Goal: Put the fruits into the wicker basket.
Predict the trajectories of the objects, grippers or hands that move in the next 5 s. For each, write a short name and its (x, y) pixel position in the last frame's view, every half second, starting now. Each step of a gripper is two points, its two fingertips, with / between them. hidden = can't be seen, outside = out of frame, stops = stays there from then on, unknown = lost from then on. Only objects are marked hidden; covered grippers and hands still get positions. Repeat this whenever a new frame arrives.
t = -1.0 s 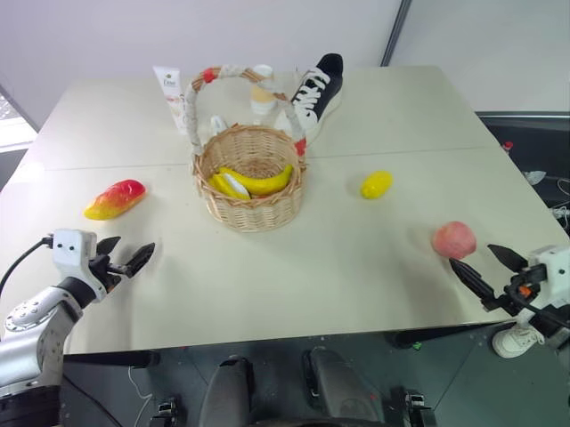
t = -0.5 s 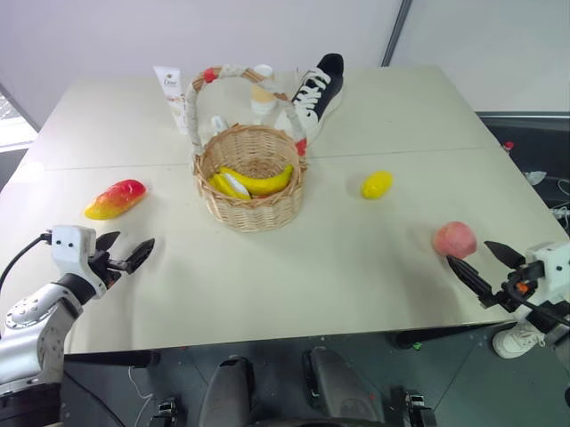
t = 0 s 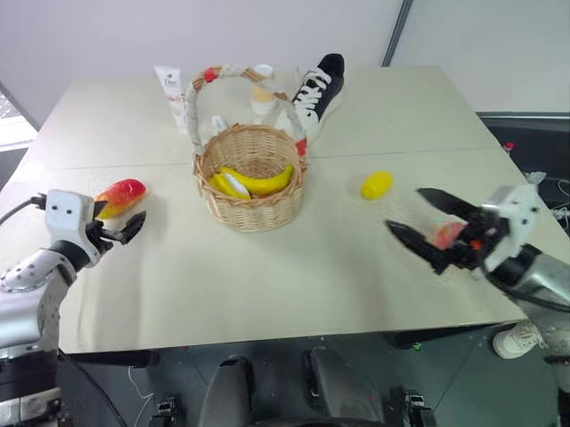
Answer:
red and yellow mango: (116, 199) (116, 199) (114, 197) (170, 174) (269, 176) (264, 175) (263, 174) (263, 174) (257, 175) (266, 179) (274, 181)
yellow lemon: (377, 184) (377, 184) (377, 184) (377, 184) (377, 184) (377, 184) (377, 184) (381, 168) (274, 181) (248, 157) (254, 162)
left gripper: (108, 201)/(146, 211) (112, 189)/(134, 203) (110, 187)/(129, 198) (163, 157)/(187, 180) (240, 134)/(267, 164) (266, 164)/(288, 202) (274, 173)/(294, 213) (244, 172)/(266, 208) (192, 172)/(218, 201) (209, 178)/(235, 209) (286, 190)/(305, 232)
right gripper: (386, 222)/(417, 189) (297, 255)/(317, 213) (292, 253)/(313, 212) (298, 243)/(320, 200) (309, 225)/(335, 188) (369, 184)/(384, 178) (366, 175)/(387, 179) (369, 167)/(393, 162) (266, 197)/(283, 172) (261, 184)/(283, 163) (382, 236)/(409, 203)

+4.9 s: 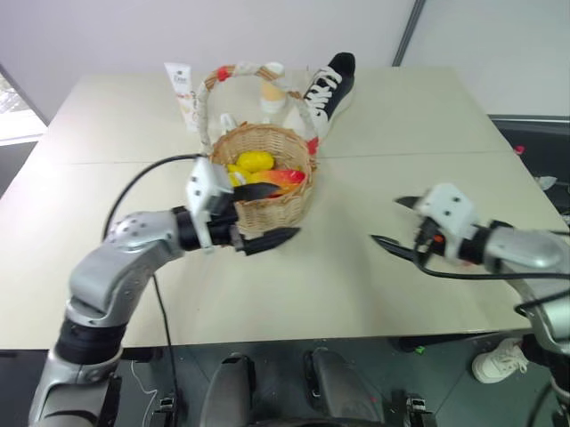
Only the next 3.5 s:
red and yellow mango: (276, 181) (267, 181) (266, 181) (266, 181) (267, 182) (261, 182) (298, 169) (362, 147)
yellow lemon: (255, 162) (249, 165) (249, 165) (248, 165) (250, 165) (245, 165) (283, 151) (350, 127)
pink peach: (454, 240) (454, 240) (453, 239) (303, 174) (243, 155) (227, 159) (264, 142) (333, 113)
wicker basket: (259, 165) (250, 167) (249, 167) (248, 167) (251, 167) (246, 167) (287, 152) (360, 128)
yellow banana: (260, 181) (252, 182) (251, 182) (250, 182) (252, 183) (247, 184) (285, 170) (350, 147)
left gripper: (281, 187)/(301, 229) (307, 202)/(322, 246) (298, 197)/(314, 238) (211, 176)/(236, 205) (192, 170)/(221, 197) (205, 168)/(233, 197) (218, 169)/(245, 197) (223, 171)/(250, 197)
right gripper: (370, 235)/(395, 199) (430, 243)/(468, 219) (431, 238)/(465, 222) (281, 183)/(307, 153) (250, 165)/(277, 136) (281, 171)/(310, 142) (328, 161)/(354, 134) (401, 154)/(413, 120)

